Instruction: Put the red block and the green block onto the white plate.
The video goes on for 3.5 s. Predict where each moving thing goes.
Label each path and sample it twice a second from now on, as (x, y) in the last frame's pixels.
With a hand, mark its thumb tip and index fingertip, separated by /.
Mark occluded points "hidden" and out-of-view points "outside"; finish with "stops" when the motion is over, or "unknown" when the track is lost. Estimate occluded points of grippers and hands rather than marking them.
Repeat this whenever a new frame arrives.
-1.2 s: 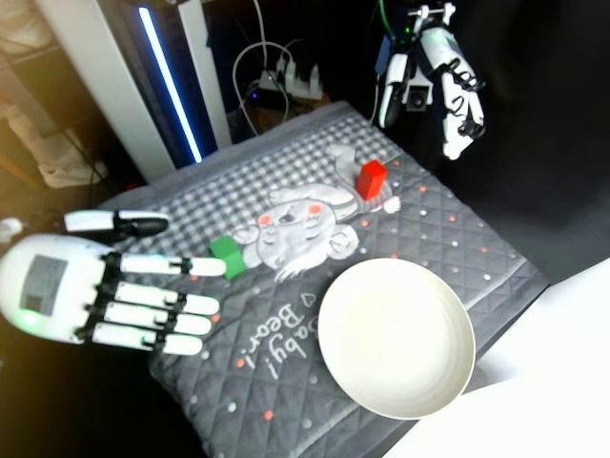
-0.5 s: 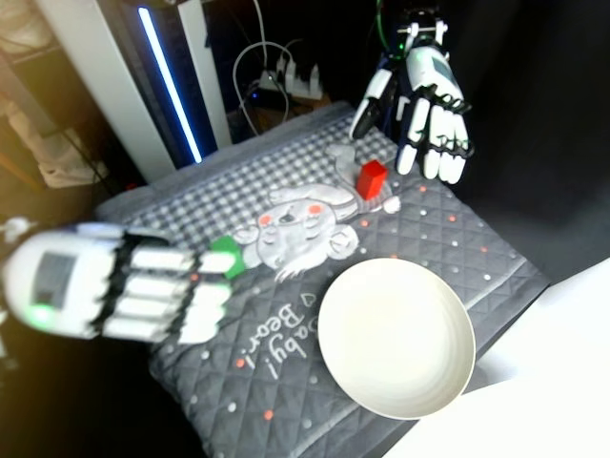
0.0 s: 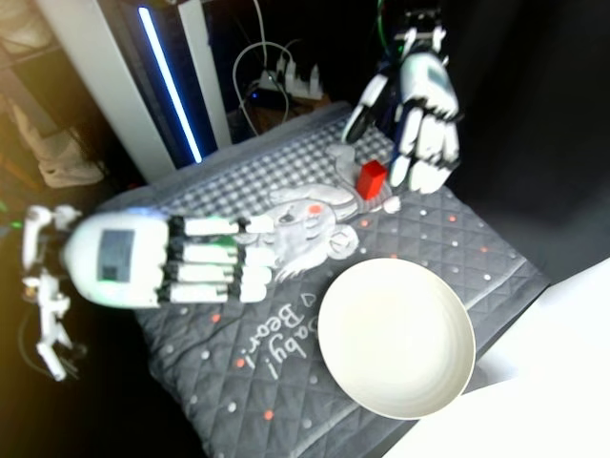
red block: (371, 179) (369, 177) (367, 174) (372, 180) (402, 222) (432, 263) (426, 279) (420, 295)
green block: (228, 257) (227, 256) (226, 255) (226, 255) hidden hidden hidden (376, 292)
left robot hand: (191, 230)/(273, 224) (200, 237)/(269, 236) (210, 244)/(264, 248) (231, 253)/(276, 262) (299, 276)/(348, 285) (367, 298)/(420, 307) (309, 256)/(373, 269) (252, 213)/(327, 232)
right robot hand: (345, 140)/(394, 184) (347, 151)/(382, 187) (349, 161)/(370, 190) (356, 177)/(368, 201) (383, 217)/(404, 241) (411, 257)/(439, 281) (393, 209)/(436, 238) (375, 161)/(433, 195)

